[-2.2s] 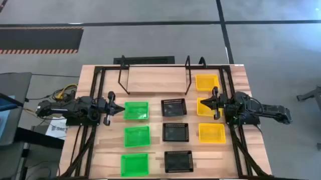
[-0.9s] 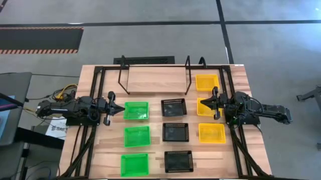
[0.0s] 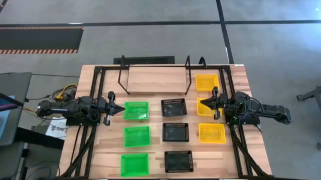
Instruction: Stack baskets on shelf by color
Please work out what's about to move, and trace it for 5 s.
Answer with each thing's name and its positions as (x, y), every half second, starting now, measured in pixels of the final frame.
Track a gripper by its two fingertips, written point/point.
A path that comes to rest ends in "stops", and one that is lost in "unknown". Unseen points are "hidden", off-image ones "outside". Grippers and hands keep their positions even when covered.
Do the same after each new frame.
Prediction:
robot's left gripper: (125, 110)/(125, 110) (125, 110)/(125, 110) (125, 110)/(125, 110) (125, 110)/(125, 110) (125, 110)/(125, 110) (126, 109)/(126, 109) (126, 104)/(126, 104) (124, 97)/(124, 97) (119, 87)/(119, 87) (121, 86)/(121, 86) (114, 107)/(114, 107)
robot's right gripper: (201, 103)/(201, 101) (201, 103)/(201, 101) (201, 103)/(201, 101) (201, 103)/(201, 101) (201, 103)/(201, 101) (201, 103)/(201, 101) (206, 95)/(205, 94) (209, 87)/(209, 86) (209, 74)/(210, 74) (210, 70)/(211, 70) (208, 72)/(209, 71)

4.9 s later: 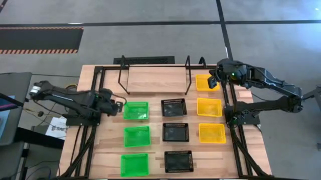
green plastic basket: (136, 111) (136, 111) (136, 111) (136, 111) (136, 111) (141, 106) (137, 93) (134, 85) (136, 81) (140, 76) (140, 76)
robot's left gripper: (114, 104)/(114, 104) (123, 113)/(124, 113) (122, 112)/(127, 112) (123, 111)/(127, 111) (124, 111)/(128, 111) (133, 105)/(133, 105) (126, 78)/(126, 78) (135, 74)/(135, 74) (142, 76)/(142, 76) (143, 66)/(143, 66) (142, 68)/(142, 68)
robot's right gripper: (208, 72)/(209, 71) (208, 72)/(209, 71) (206, 75)/(207, 74) (204, 77)/(206, 75) (204, 77)/(206, 75) (204, 77)/(206, 75) (204, 77)/(205, 76) (200, 76)/(202, 75) (197, 77)/(198, 76) (193, 79)/(194, 77) (191, 77)/(193, 76)

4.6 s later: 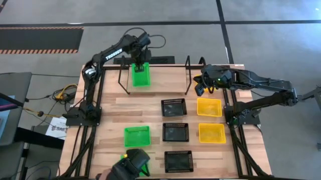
robot's left gripper: (141, 66)/(141, 66) (142, 68)/(142, 68) (142, 70)/(142, 70) (142, 69)/(142, 69) (141, 65)/(142, 68) (139, 58)/(140, 61) (132, 58)/(135, 62) (112, 91)/(117, 92) (114, 123)/(118, 124) (116, 133)/(121, 134) (124, 139)/(128, 138)
robot's right gripper: (193, 79)/(194, 77) (191, 77)/(193, 76) (191, 78)/(193, 76) (191, 77)/(193, 76) (191, 77)/(193, 76) (192, 77)/(193, 76) (196, 74)/(197, 73) stops

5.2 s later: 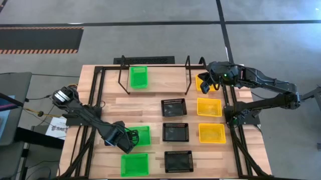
green plastic basket: (137, 136) (137, 136) (137, 136) (138, 136) (139, 134) (143, 121) (141, 101) (139, 80) (138, 69) (137, 71) (137, 73)
robot's left gripper: (124, 139)/(129, 139) (123, 137)/(128, 137) (123, 136)/(128, 135) (125, 134)/(130, 134) (131, 135)/(131, 135) (131, 108)/(131, 108) (125, 49)/(125, 49) (135, 46)/(135, 46) (144, 65)/(144, 65) (141, 65)/(141, 65) (141, 64)/(141, 64)

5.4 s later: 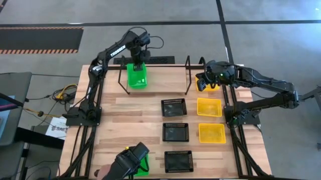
robot's left gripper: (139, 67)/(139, 67) (141, 67)/(141, 67) (143, 65)/(144, 68) (143, 60)/(145, 63) (141, 62)/(143, 65) (144, 83)/(148, 87) (139, 114)/(144, 117) (123, 139)/(128, 142) (127, 138)/(131, 141) (139, 131)/(142, 135) (142, 131)/(145, 135)
robot's right gripper: (195, 75)/(196, 74) (195, 75)/(196, 74) (195, 75)/(196, 74) (195, 75)/(196, 74) (197, 77)/(198, 76) (197, 81)/(198, 80) (196, 82)/(197, 80) (196, 82)/(197, 81) (197, 111)/(198, 110) (193, 129)/(194, 128) (181, 127)/(182, 123)

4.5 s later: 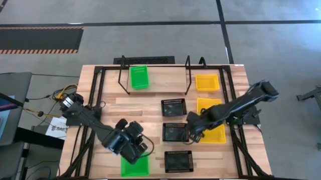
black plastic basket: (176, 132) (176, 132) (176, 132) (176, 132) (176, 132) (170, 106) (165, 80) (163, 80) (161, 79) stops
robot's left gripper: (139, 131)/(142, 135) (142, 131)/(145, 135) (141, 129)/(145, 133) (142, 129)/(145, 133) (142, 130)/(145, 133) (142, 130)/(145, 133) (142, 129)/(146, 133) (143, 127)/(146, 131) (142, 130)/(145, 133) stops
robot's right gripper: (193, 129)/(194, 128) (181, 127)/(182, 123) (177, 128)/(177, 123) (176, 127)/(176, 121) (178, 127)/(178, 126) (172, 119)/(172, 119) (173, 74)/(173, 74) (173, 74)/(173, 74) (162, 79)/(162, 79) (168, 81)/(168, 80) (166, 78)/(166, 78)

